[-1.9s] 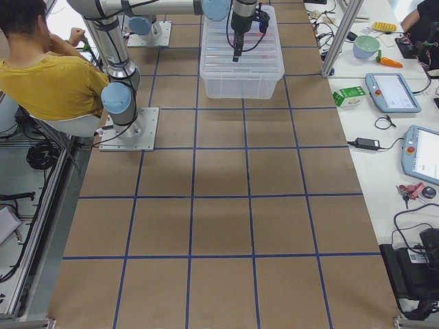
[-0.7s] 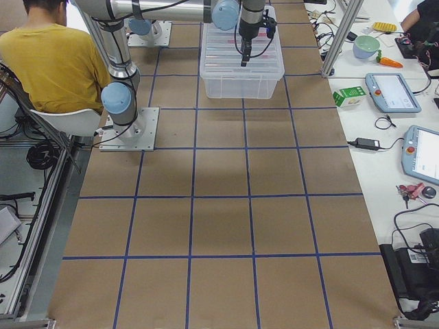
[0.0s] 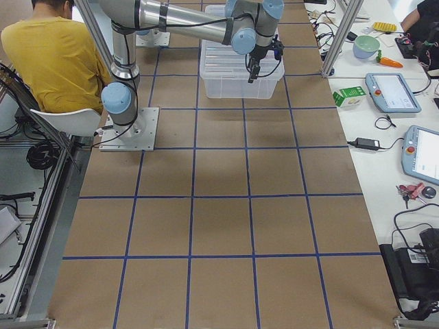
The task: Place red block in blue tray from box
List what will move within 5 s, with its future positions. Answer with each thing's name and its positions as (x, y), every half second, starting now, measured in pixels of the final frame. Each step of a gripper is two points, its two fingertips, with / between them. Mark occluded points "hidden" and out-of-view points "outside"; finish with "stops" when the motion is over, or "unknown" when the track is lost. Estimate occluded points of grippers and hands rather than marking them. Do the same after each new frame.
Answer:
clear plastic box lid: (241, 40) (241, 40) (241, 40) (242, 43) (242, 47) (242, 53) (242, 57) (242, 59) stops
robot's right gripper: (250, 68)/(250, 82) (249, 71)/(249, 85) (249, 74)/(250, 88) (251, 78)/(251, 92) (253, 85)/(253, 99) (254, 91)/(254, 106) (255, 95)/(255, 110) (255, 99)/(255, 115) (254, 102)/(255, 118) (254, 102)/(255, 117) (253, 88)/(254, 103)

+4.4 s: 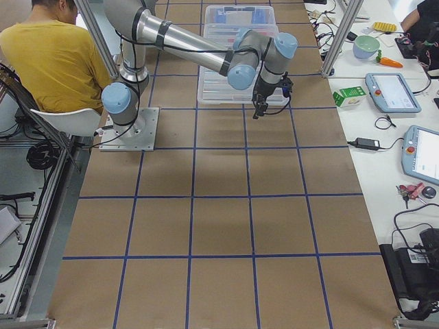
robot's left gripper: outside outside outside/(236, 2) (236, 8)/(237, 16) (234, 17)/(234, 25) (232, 23)/(232, 31) (230, 27)/(230, 36) (229, 31)/(230, 39) (229, 33)/(230, 42) (229, 35)/(230, 43) (230, 39)/(231, 42)
robot's right gripper: (254, 102)/(255, 118) (254, 91)/(255, 106) (246, 71)/(246, 87) (243, 61)/(243, 75) stops

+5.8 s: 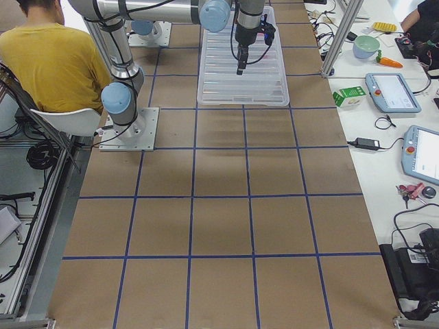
clear plastic box lid: (242, 63) (242, 63) (242, 63) (242, 63) (242, 63) (242, 63) (242, 62) (243, 58) (243, 53) (242, 47) (242, 42)
robot's left gripper: (237, 18)/(237, 21) outside/(243, 0) outside outside/(242, 1) (239, 11)/(239, 14) (238, 13)/(237, 16) (240, 0)/(239, 7) outside outside outside outside
robot's right gripper: (239, 60)/(239, 74) (239, 60)/(239, 74) (241, 67)/(241, 81) (243, 91)/(242, 106) (243, 107)/(243, 122) (241, 109)/(241, 125) (238, 109)/(239, 124) (239, 105)/(240, 120) (242, 96)/(243, 111) (243, 87)/(243, 101) (241, 83)/(241, 96)

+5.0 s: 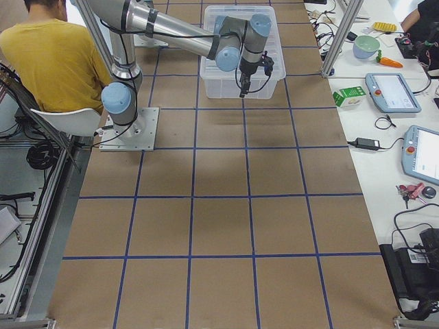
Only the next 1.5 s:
robot's right gripper: (242, 83)/(242, 96) (241, 81)/(241, 95) (246, 77)/(246, 91) (246, 55)/(246, 68)

